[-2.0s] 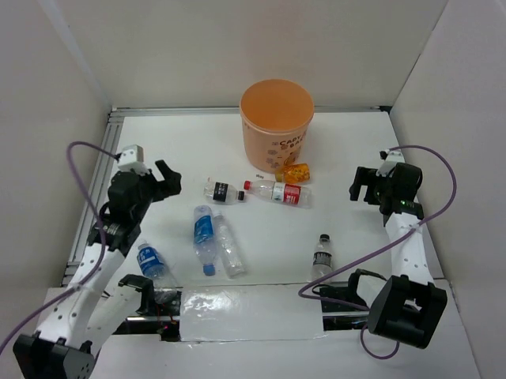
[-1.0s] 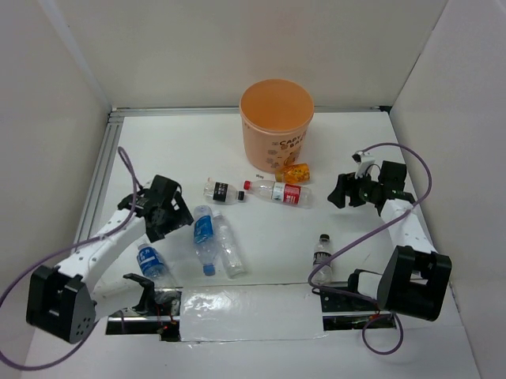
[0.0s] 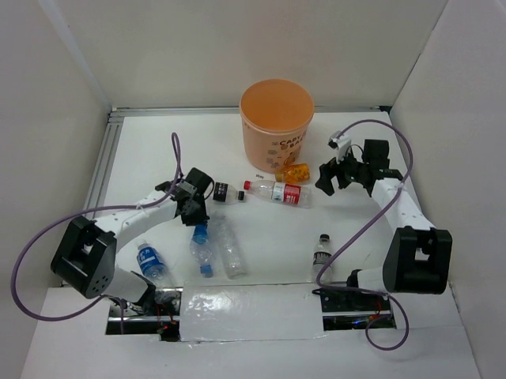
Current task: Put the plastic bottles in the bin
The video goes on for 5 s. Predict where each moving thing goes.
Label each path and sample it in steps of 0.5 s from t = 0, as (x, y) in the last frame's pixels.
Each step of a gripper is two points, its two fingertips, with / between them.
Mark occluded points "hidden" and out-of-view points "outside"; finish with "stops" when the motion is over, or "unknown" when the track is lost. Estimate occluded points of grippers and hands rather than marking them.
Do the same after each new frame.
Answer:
blue-label bottle with blue cap: (201, 242) (211, 181) (264, 87) (285, 113) (278, 130) (278, 130) (278, 130) (278, 130) hidden (278, 130) (278, 130)
red-label bottle with red cap: (279, 193) (279, 193) (279, 193) (279, 193) (276, 192) (256, 145) (263, 88) (289, 121) (290, 134) hidden hidden
robot's left gripper: (199, 224)/(204, 223) (209, 164)/(215, 164) (260, 67)/(265, 67) (260, 75)/(287, 74) (191, 156)/(219, 153) (161, 229)/(187, 215) (151, 247)/(176, 230) (153, 244)/(177, 227) (154, 208)/(182, 194) (118, 152)/(148, 140) (113, 151)/(145, 141)
robot's right gripper: (315, 184)/(332, 170) (294, 190)/(303, 168) (291, 199)/(298, 177) (288, 200)/(295, 178) (282, 203)/(283, 192) (263, 153)/(264, 137) (262, 103)/(271, 79) (278, 109)/(289, 87) (238, 197)/(238, 174) (202, 239)/(207, 226) (163, 252)/(176, 243)

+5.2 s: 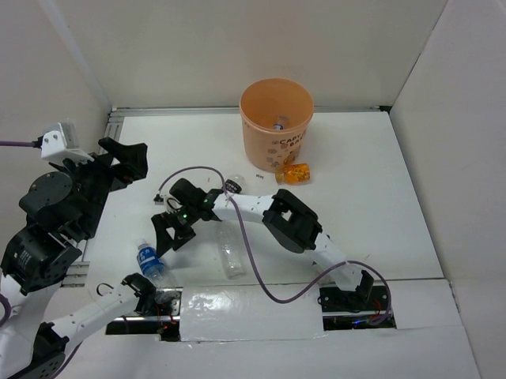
blue-label bottle with white cap: (154, 267) (154, 267) (150, 270) (164, 171) (217, 57) (251, 84) (270, 117) (271, 120) (271, 120) hidden hidden
clear unlabelled bottle: (229, 246) (229, 246) (229, 246) (229, 246) (229, 246) (229, 246) (229, 246) (231, 242) (257, 153) (271, 114) (273, 84)
orange bin: (276, 125) (276, 125) (276, 125) (276, 125) (276, 125) (276, 125) (276, 125) (276, 125) (276, 125) (276, 115) (276, 110)
robot's left gripper: (115, 152)/(146, 142) (119, 160)/(150, 151) (117, 168)/(146, 159) (140, 175)/(166, 175) (178, 195)/(201, 197) (192, 218)/(217, 215) (206, 231)/(231, 228) (220, 238)/(235, 238) (255, 137)/(273, 141) (270, 85)/(288, 84) (259, 79)/(276, 76)
robot's right gripper: (157, 257)/(172, 250) (142, 271)/(160, 263) (144, 276)/(153, 270) (158, 184)/(165, 178) (207, 60)/(218, 49) (256, 68)/(269, 59) (281, 84)/(302, 71) (309, 104)/(314, 100) (321, 172)/(335, 163) (323, 199)/(337, 189) (325, 205)/(339, 196)

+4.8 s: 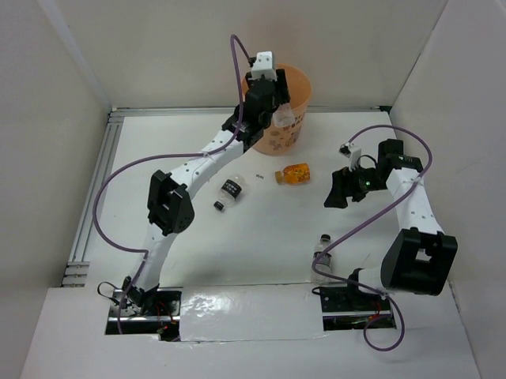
blue-label bottle with white cap: hidden (270, 104) (270, 106) (261, 118) hidden (266, 122) stops
clear unlabelled bottle: (277, 99) (268, 67) (271, 92) (269, 104) (265, 125) (253, 124) stops
small orange bottle: (293, 174) (293, 174) (293, 174) (293, 174) (293, 174) (293, 174) (293, 176) (295, 183) (293, 158) (277, 100) hidden
orange bin: (276, 110) (276, 110) (277, 111) (273, 122) (273, 127) stops
robot's left gripper: (266, 83)/(284, 81) (257, 54)/(273, 47) (261, 82)/(276, 78) (261, 88)/(277, 88) (258, 94)/(283, 96) (201, 121)/(230, 124) (189, 198)/(214, 197) (204, 196)/(229, 201) (212, 193)/(235, 202) (219, 189)/(241, 198) (223, 187)/(244, 196)
robot's right gripper: (325, 204)/(339, 196) (325, 205)/(339, 196) (328, 204)/(343, 196) (327, 204)/(340, 196) (323, 195)/(331, 172) (309, 175)/(309, 150) (301, 188)/(297, 165) (302, 194)/(298, 177) (296, 171)/(294, 146) (274, 118)/(278, 94) (285, 109)/(296, 81)

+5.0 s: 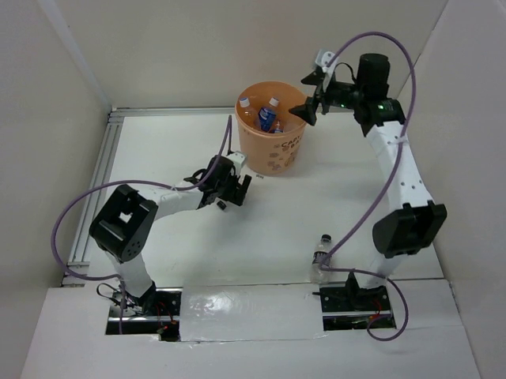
small black-label bottle: (232, 191) (236, 186) (268, 122) (280, 109) hidden hidden hidden hidden hidden hidden hidden
small black-label bottle: (322, 260) (322, 260) (322, 260) (322, 260) (322, 260) (320, 261) (310, 262) (294, 256) (283, 257) stops
robot's left gripper: (223, 187)/(244, 196) (233, 187)/(244, 193) (264, 90)/(276, 98) (267, 101)/(290, 106) (241, 130)/(265, 142) (190, 199)/(213, 206) (195, 211)/(217, 216) (224, 231)/(243, 238) (252, 239)/(272, 255) (263, 232)/(265, 261) (277, 234)/(269, 260)
robot's right gripper: (288, 110)/(300, 82) (316, 135)/(316, 135) (324, 178)/(335, 163) (332, 201)/(342, 183) (336, 238)/(332, 212) (332, 262)/(322, 238) (324, 260)/(312, 237) (297, 244)/(284, 221) (291, 206)/(289, 180) (301, 192)/(306, 172) (304, 197)/(311, 177)

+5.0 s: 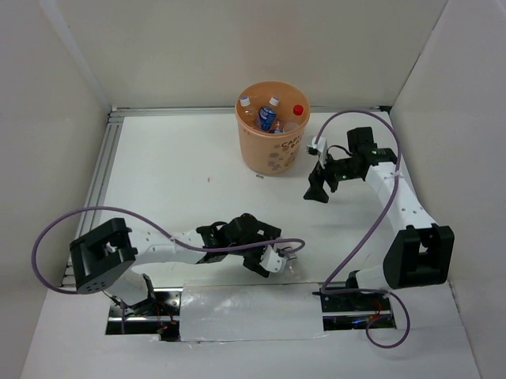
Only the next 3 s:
small black-label bottle: (285, 257) (293, 256) (297, 256) (296, 254) (283, 156) (277, 105) hidden
robot's left gripper: (277, 234)/(269, 260) (297, 239)/(287, 262) (308, 242)/(299, 265) (300, 247)/(297, 262) (271, 169)/(280, 184) (272, 84)/(287, 91) (266, 92)/(291, 101)
robot's right gripper: (304, 197)/(311, 177) (314, 195)/(323, 176) (316, 198)/(325, 179) (322, 199)/(333, 181) (325, 197)/(337, 182) (326, 197)/(335, 186) (325, 201)/(340, 185)

